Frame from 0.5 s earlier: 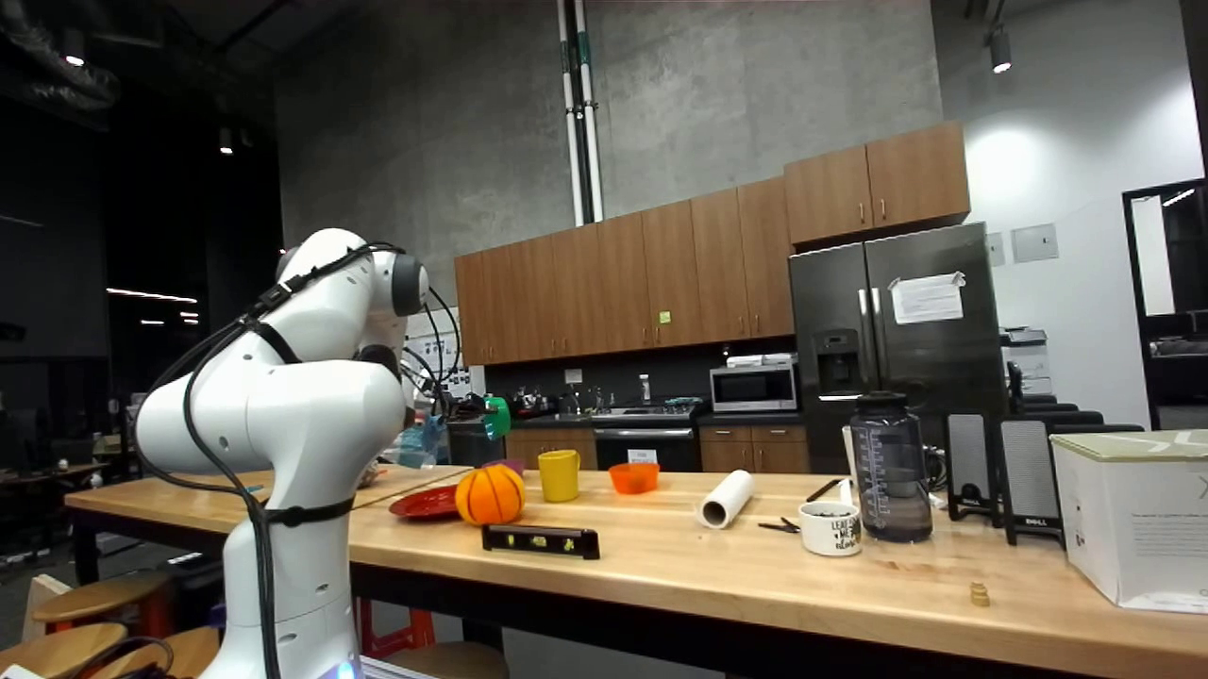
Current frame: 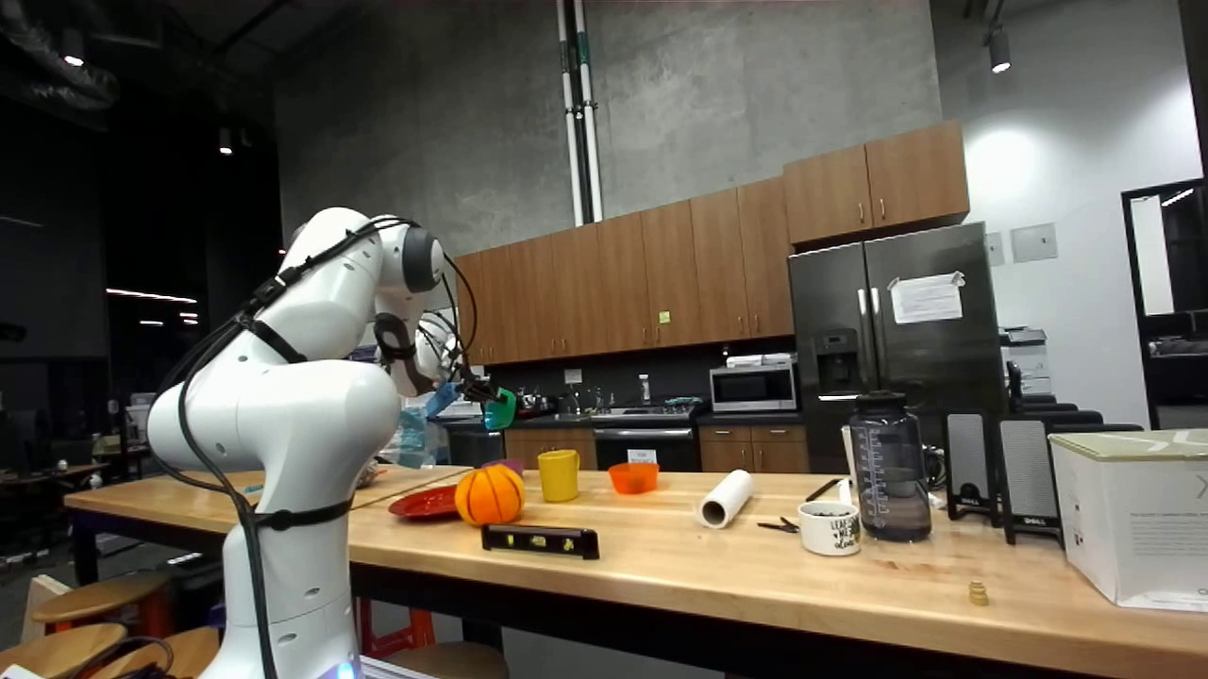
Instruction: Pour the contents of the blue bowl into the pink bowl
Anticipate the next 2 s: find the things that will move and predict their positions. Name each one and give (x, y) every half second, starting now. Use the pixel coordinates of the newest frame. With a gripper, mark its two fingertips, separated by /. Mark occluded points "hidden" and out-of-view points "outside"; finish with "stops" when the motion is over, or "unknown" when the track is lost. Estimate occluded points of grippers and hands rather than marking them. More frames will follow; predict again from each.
green plastic cup: (498, 409) (500, 423) (506, 436) (512, 449) (517, 458)
gripper: (508, 400)/(506, 400) (515, 413)/(514, 413) (525, 418)/(523, 418) (533, 435)/(531, 435) (537, 450)/(536, 451)

